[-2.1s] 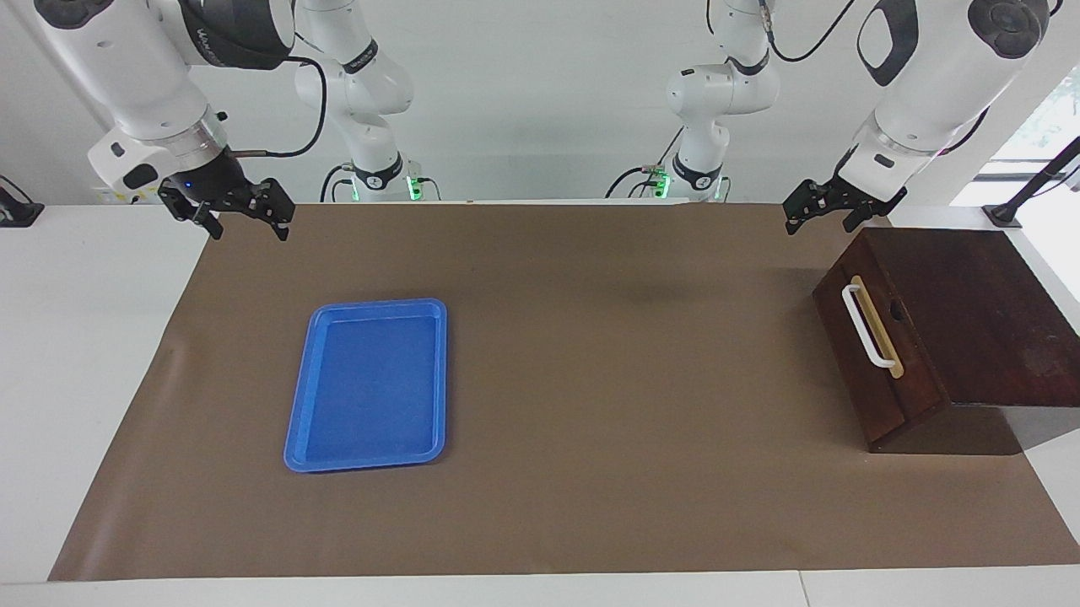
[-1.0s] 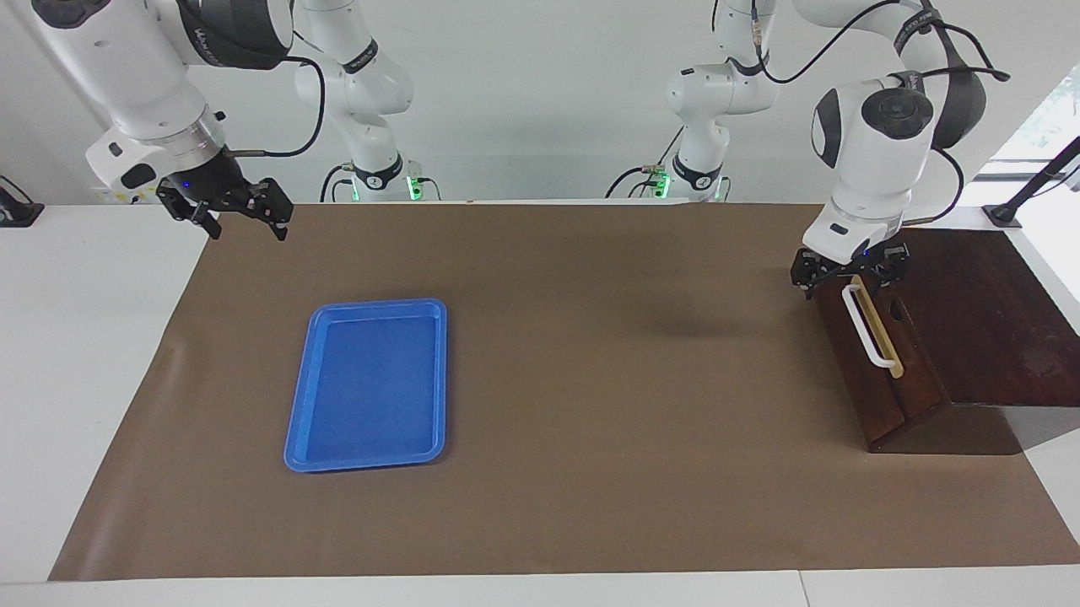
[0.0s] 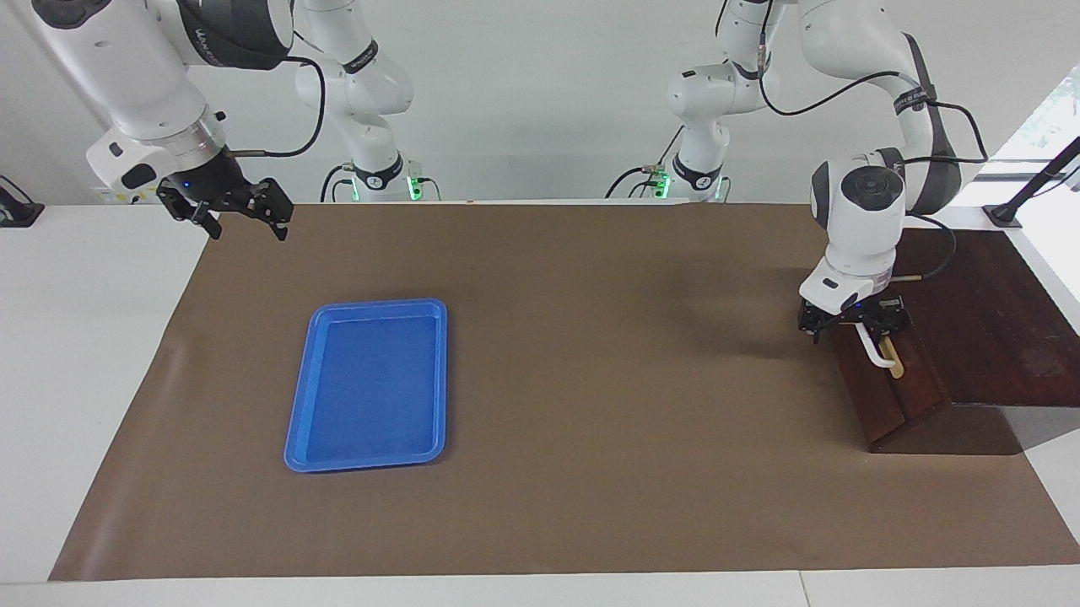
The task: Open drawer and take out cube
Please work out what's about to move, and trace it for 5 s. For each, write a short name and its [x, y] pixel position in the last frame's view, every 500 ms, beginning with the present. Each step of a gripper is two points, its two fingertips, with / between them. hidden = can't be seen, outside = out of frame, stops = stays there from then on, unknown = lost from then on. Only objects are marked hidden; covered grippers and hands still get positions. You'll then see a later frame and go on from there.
yellow cube: hidden [855, 302] [822, 302] [822, 302] [822, 302] [822, 302] [821, 302] [822, 302] [828, 304] [776, 298] [608, 291]
wooden drawer with white handle: [938, 332] [887, 331] [854, 330] stops
robot's left gripper: [821, 341]/[877, 340] [750, 355]/[802, 349] [730, 352]/[782, 345] [807, 319]/[852, 296] [867, 309]/[881, 272] [842, 324]/[833, 284] [834, 321]/[825, 281] [835, 321]/[825, 293] [861, 316]/[849, 291] [736, 319]/[725, 293] [594, 297]/[585, 276]
robot's right gripper: [220, 234]/[281, 235] [222, 231]/[283, 232] [220, 231]/[281, 232] [218, 231]/[279, 232] [217, 231]/[279, 229] [214, 232]/[276, 229] [218, 233]/[280, 231] [279, 238]/[328, 244] [388, 265]/[419, 289] [466, 299]/[478, 335] [503, 304]/[511, 344]

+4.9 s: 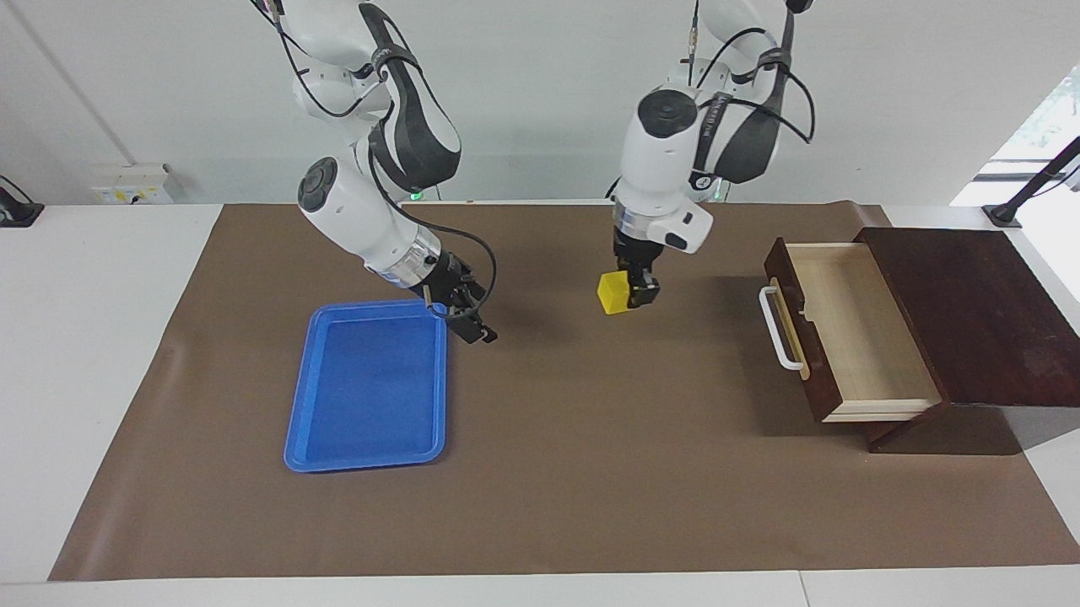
yellow cube: [616, 292] [583, 291] [568, 292] stops
robot's left gripper: [613, 301]/[603, 279] [581, 302]/[571, 281] [584, 306]/[572, 286] [584, 308]/[573, 287] [584, 308]/[572, 287] [585, 309]/[573, 288] [585, 309]/[573, 288] [580, 307]/[569, 286] [582, 308]/[572, 287] [582, 309]/[572, 288] [642, 332]/[624, 294]
robot's right gripper: [492, 300]/[500, 339] [524, 312]/[534, 351] [538, 297]/[550, 335] [540, 282]/[554, 318] [543, 279]/[561, 312] [545, 282]/[562, 316] [548, 281]/[564, 315] [552, 280]/[567, 315] [560, 292]/[568, 313] stops

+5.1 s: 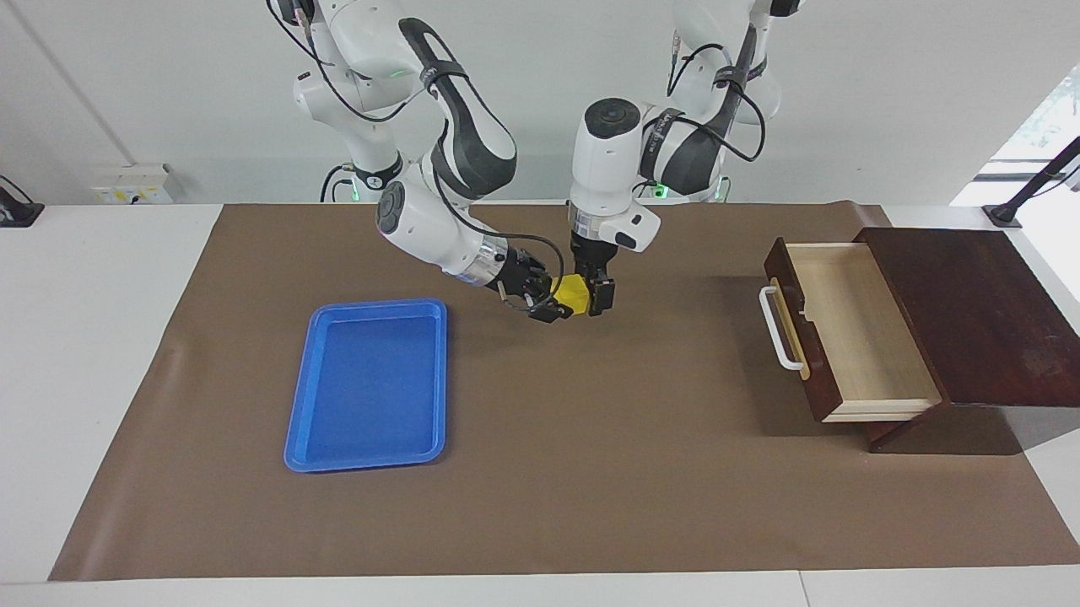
yellow cube: [570, 295] [514, 313] [407, 325] [360, 326] [353, 328] [354, 331] [354, 333] [355, 337] stops
wooden drawer with white handle: [854, 330] [856, 330] [881, 330] [938, 332] stops
robot's left gripper: [665, 339]/[646, 301] [781, 362]/[760, 320] [828, 362]/[810, 319] [902, 356]/[881, 314] [866, 363]/[854, 321] [826, 305]/[842, 266] [795, 247]/[841, 230] [792, 234]/[843, 224] [787, 221]/[839, 212] [788, 235]/[839, 228] [790, 238]/[842, 231]
robot's right gripper: [559, 294]/[567, 316] [478, 317]/[478, 343] [385, 325]/[382, 350] [363, 322]/[361, 345] [354, 324]/[352, 345] [356, 329]/[354, 349] [357, 331]/[354, 352] [354, 325]/[349, 359] [363, 323]/[355, 361] [349, 281]/[351, 318] [286, 257]/[319, 279]

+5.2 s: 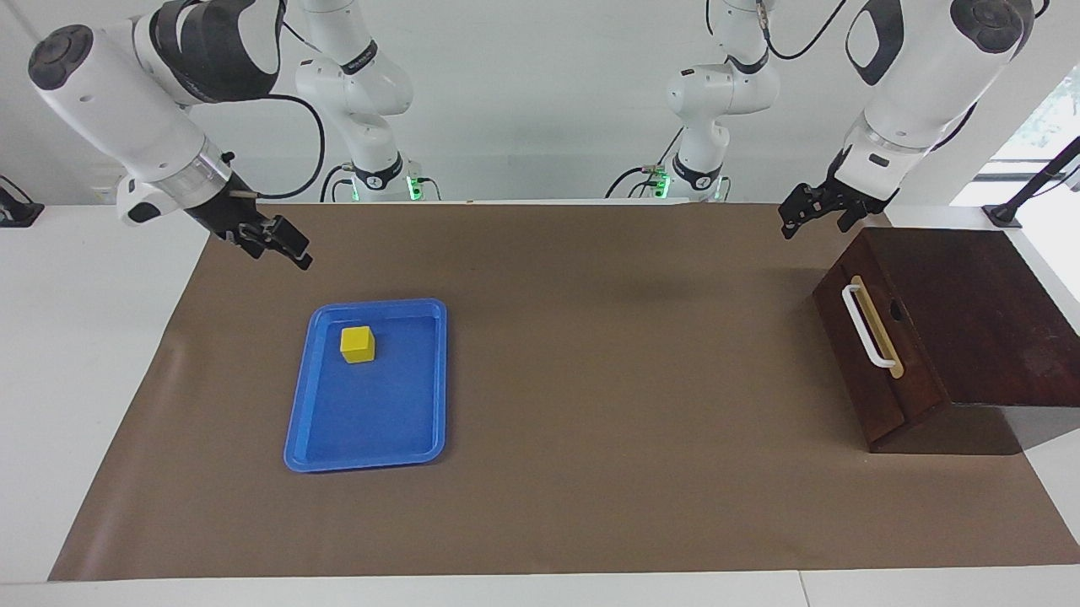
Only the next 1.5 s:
robot's right gripper: [255, 254]/[302, 261] [211, 224]/[271, 220] [218, 221]/[281, 218] [212, 232]/[275, 229]

